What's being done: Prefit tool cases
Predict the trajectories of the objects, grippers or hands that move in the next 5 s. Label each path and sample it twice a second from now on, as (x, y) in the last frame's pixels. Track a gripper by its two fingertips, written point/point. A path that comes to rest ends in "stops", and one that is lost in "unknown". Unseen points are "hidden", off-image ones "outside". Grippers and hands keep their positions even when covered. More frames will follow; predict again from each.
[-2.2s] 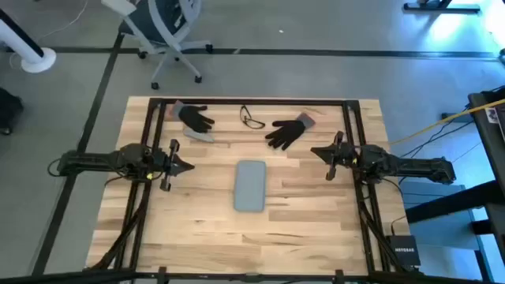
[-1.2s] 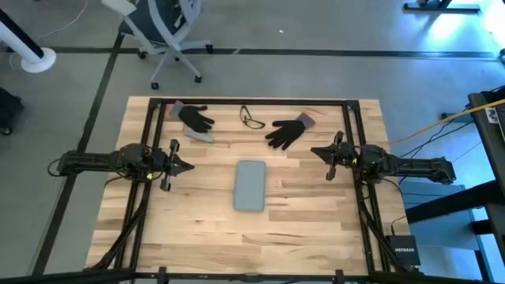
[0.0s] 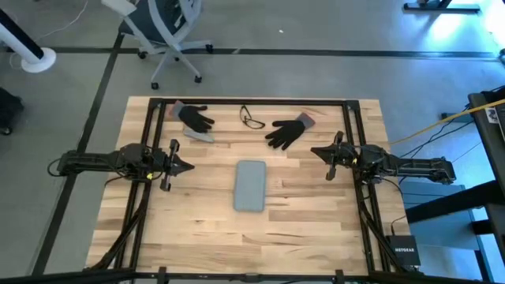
robot's left gripper: (195, 169)/(195, 169) (195, 169)/(195, 169) (195, 169)/(195, 169) (195, 169)/(195, 169) (195, 169)/(195, 169) (195, 169)/(195, 169) (195, 169)/(195, 169) (195, 169)/(195, 169) (195, 169)/(195, 169) (190, 146)/(190, 146) (210, 154)/(210, 154)

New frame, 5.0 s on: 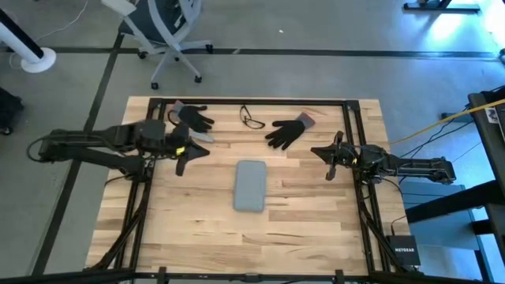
gray tool case: (250, 186) (250, 186) (250, 186) (250, 186) (247, 189) (245, 190) (244, 191) (242, 192) (257, 199) (290, 211) (290, 211)
robot's left gripper: (210, 154)/(210, 154) (217, 135)/(217, 135) (215, 175)/(215, 175) (223, 185)/(223, 185) (233, 180)/(233, 180) (233, 182)/(233, 182) (236, 184)/(236, 184) (237, 184)/(237, 184) (235, 184)/(235, 184) (238, 192)/(238, 192) (258, 208)/(258, 208)
robot's right gripper: (311, 149)/(311, 149) (340, 127)/(340, 127) (299, 163)/(299, 163) (271, 185)/(271, 185) (262, 181)/(262, 181) (257, 184)/(257, 184) (255, 183)/(255, 183) (256, 184)/(256, 184) (235, 166)/(235, 166) (260, 162)/(260, 162) (309, 192)/(309, 192)

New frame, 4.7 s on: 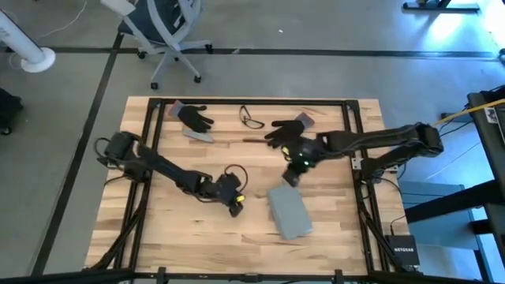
gray tool case: (290, 211) (290, 211) (290, 211) (276, 207) (271, 200) (272, 196) (270, 196) (265, 196) (261, 195) (258, 194) (258, 192)
robot's left gripper: (246, 199)/(246, 199) (263, 210)/(263, 210) (265, 208)/(265, 208) (262, 205)/(262, 205) (254, 193)/(254, 193) (242, 197)/(242, 197) (250, 200)/(250, 200) (246, 198)/(246, 198) (239, 196)/(239, 196) (246, 193)/(246, 193) (251, 191)/(251, 191)
robot's right gripper: (286, 174)/(286, 174) (316, 202)/(316, 202) (310, 207)/(310, 207) (291, 201)/(291, 201) (279, 190)/(279, 190) (296, 191)/(296, 191) (286, 188)/(286, 188) (277, 187)/(277, 187) (268, 184)/(268, 184) (261, 183)/(261, 183) (260, 185)/(260, 185)

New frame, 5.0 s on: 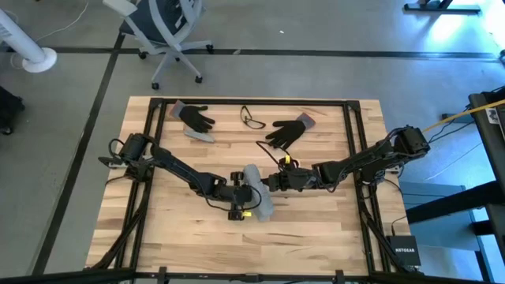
gray tool case: (258, 192) (267, 196) (266, 196) (266, 196) (268, 196) (272, 195) (268, 195) (263, 195) stops
robot's left gripper: (251, 191)/(251, 191) (240, 187)/(240, 187) (228, 187)/(228, 187) (243, 189)/(243, 189) (252, 186)/(252, 186) (257, 184)/(257, 184) (268, 184)/(268, 184) (266, 194)/(266, 194) (265, 191)/(265, 191) stops
robot's right gripper: (260, 185)/(260, 185) (258, 190)/(258, 190) (258, 186)/(258, 186) (276, 183)/(276, 183) (285, 184)/(285, 184) (288, 189)/(288, 189) (265, 195)/(265, 195) (280, 194)/(280, 194) (288, 172)/(288, 172) (272, 184)/(272, 184) (288, 198)/(288, 198)

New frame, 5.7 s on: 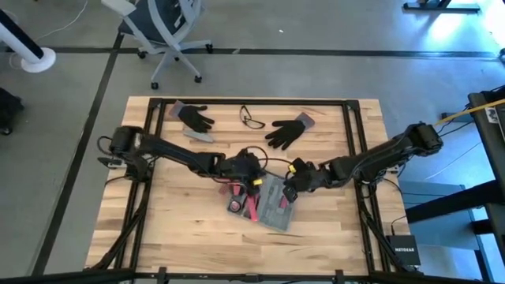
pink-handled pliers: (238, 184) (238, 184) (238, 184) (238, 184) (238, 183) (237, 184) (236, 189) (235, 194) hidden hidden hidden
robot's left gripper: (265, 174)/(265, 174) (231, 170)/(232, 175) (226, 174)/(224, 183) (226, 175)/(224, 184) (226, 178)/(225, 180) (220, 186)/(220, 189) (227, 195)/(228, 196) (241, 202)/(241, 204) (229, 186)/(230, 187) (182, 179)/(185, 179) (172, 183)/(175, 183)

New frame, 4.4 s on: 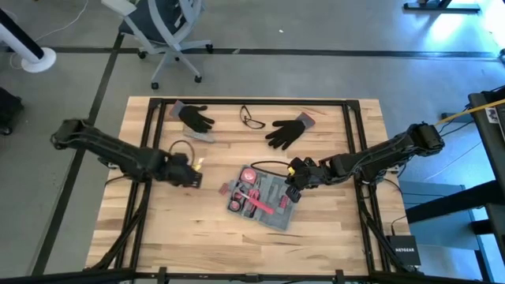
robot's left gripper: (187, 182)/(190, 182) (172, 181)/(175, 181) (169, 185)/(174, 185) (172, 188)/(181, 188) (175, 190)/(184, 192) (194, 175)/(194, 175) (193, 173)/(193, 173) (191, 182)/(191, 182) (187, 183)/(187, 183) (202, 171)/(202, 171) (198, 168)/(198, 168)
robot's right gripper: (286, 181)/(286, 181) (285, 181)/(285, 181) (283, 178)/(283, 178) (283, 180)/(283, 180) (280, 182)/(280, 182) (277, 181)/(277, 181) stops

